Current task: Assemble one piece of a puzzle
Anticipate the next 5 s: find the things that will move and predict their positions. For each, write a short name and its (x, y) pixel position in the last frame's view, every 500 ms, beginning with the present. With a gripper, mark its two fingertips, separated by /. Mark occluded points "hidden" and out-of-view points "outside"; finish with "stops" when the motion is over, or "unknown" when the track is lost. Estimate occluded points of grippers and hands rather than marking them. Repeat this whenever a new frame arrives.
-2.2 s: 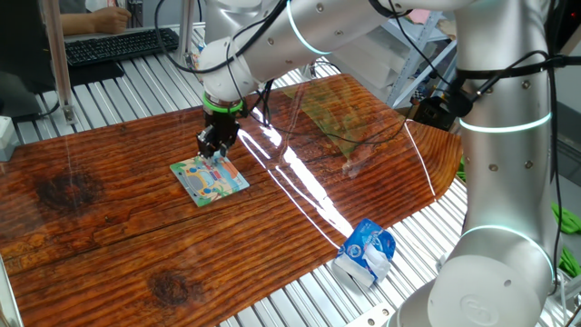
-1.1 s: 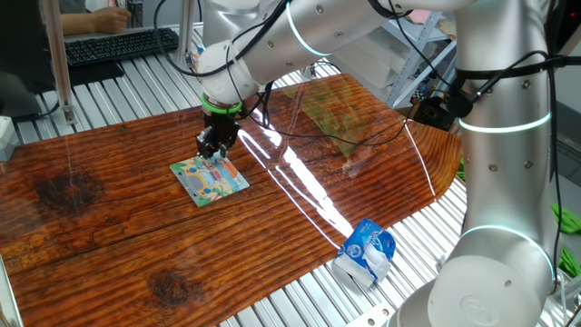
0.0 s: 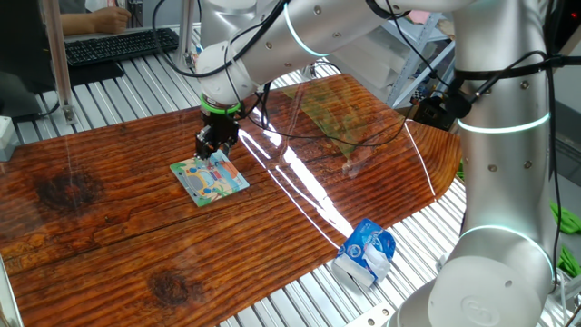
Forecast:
gripper: (207, 165)/(224, 155) (206, 165)/(222, 156) (210, 164)/(216, 161) (210, 164)/(217, 161) (209, 164)/(216, 161) (213, 163)/(213, 163) (212, 163)/(212, 163) (211, 163)/(211, 163) (209, 160)/(209, 160) stops

